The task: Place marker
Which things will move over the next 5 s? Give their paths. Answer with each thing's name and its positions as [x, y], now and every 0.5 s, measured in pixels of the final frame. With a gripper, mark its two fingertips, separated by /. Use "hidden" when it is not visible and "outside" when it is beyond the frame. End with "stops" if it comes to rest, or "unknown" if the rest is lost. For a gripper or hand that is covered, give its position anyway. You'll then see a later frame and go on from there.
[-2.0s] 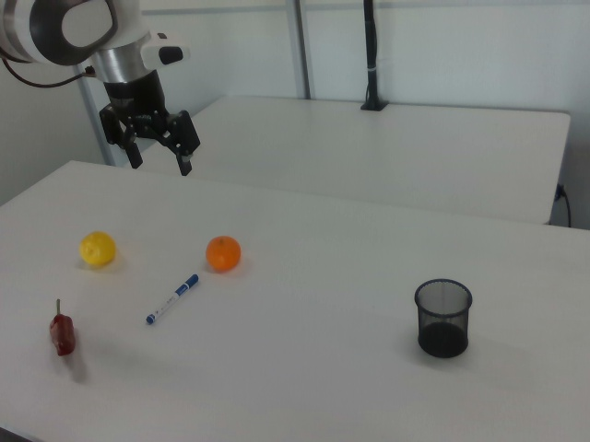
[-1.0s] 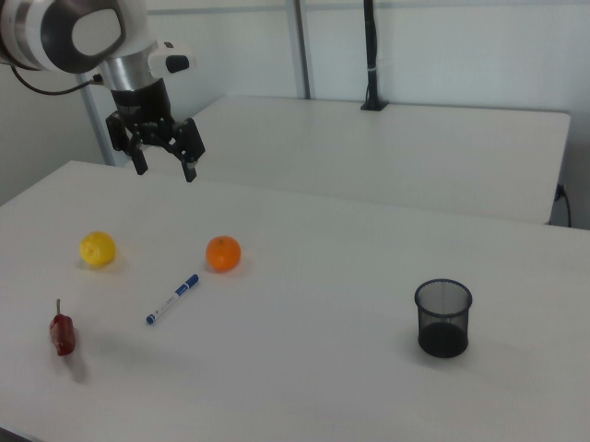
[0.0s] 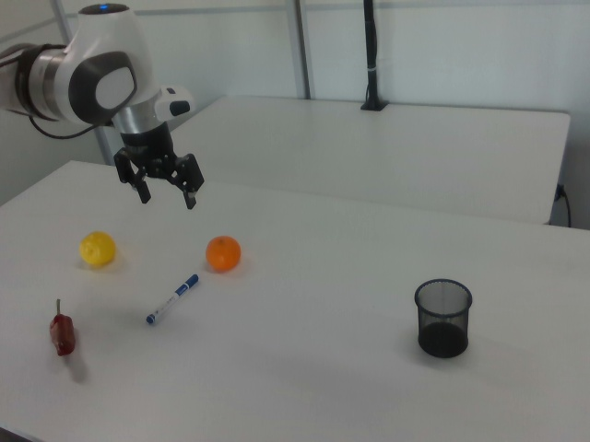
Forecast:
blue and white marker: [172, 299] [172, 299] [172, 299] [172, 299] [172, 299] [174, 294] [177, 289] [179, 280] [179, 244] [188, 212] [237, 197]
black robot gripper: [147, 202]/[191, 207] [148, 229]/[188, 234] [150, 256]/[185, 261] [152, 282]/[183, 287] [161, 290]/[184, 294] [167, 288]/[184, 291] [172, 284]/[183, 286] [176, 276]/[183, 278] [177, 241]/[184, 243] [186, 208]/[192, 211] [235, 193]/[241, 196]

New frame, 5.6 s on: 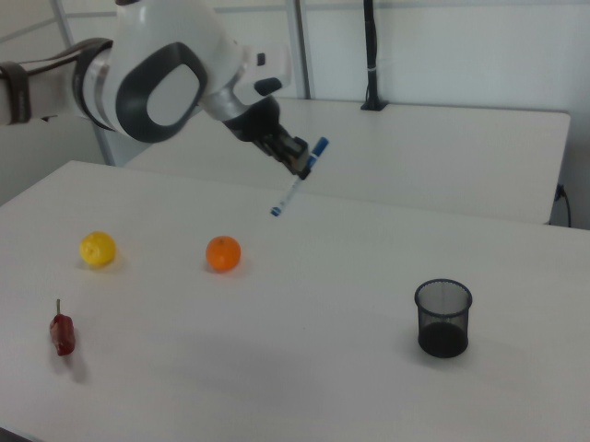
blue and white marker: [300, 177] [386, 199] [423, 221] [453, 242] [453, 261] [449, 282] [448, 304] stops
black robot gripper: [298, 173]/[304, 177] [386, 197]/[390, 200] [425, 218]/[428, 221] [455, 238]/[457, 242] [455, 257]/[458, 261] [455, 264]/[459, 270] [458, 266]/[464, 276] [404, 239]/[424, 255] [333, 202]/[372, 226] [242, 171]/[277, 193] [187, 160]/[223, 178]

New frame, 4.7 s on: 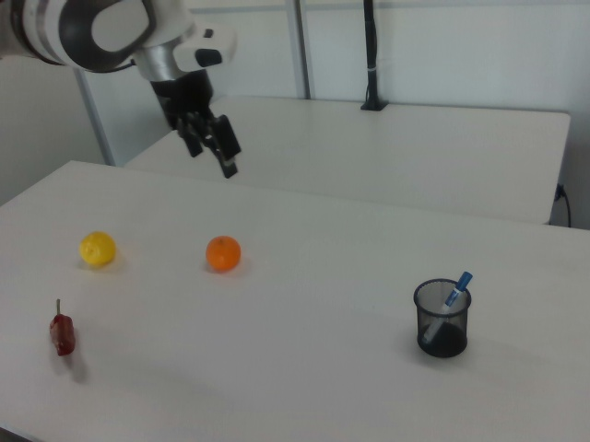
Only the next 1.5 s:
black robot gripper: [196, 156]/[230, 176] [178, 164]/[217, 179] [159, 172]/[203, 183] [145, 178]/[192, 185]

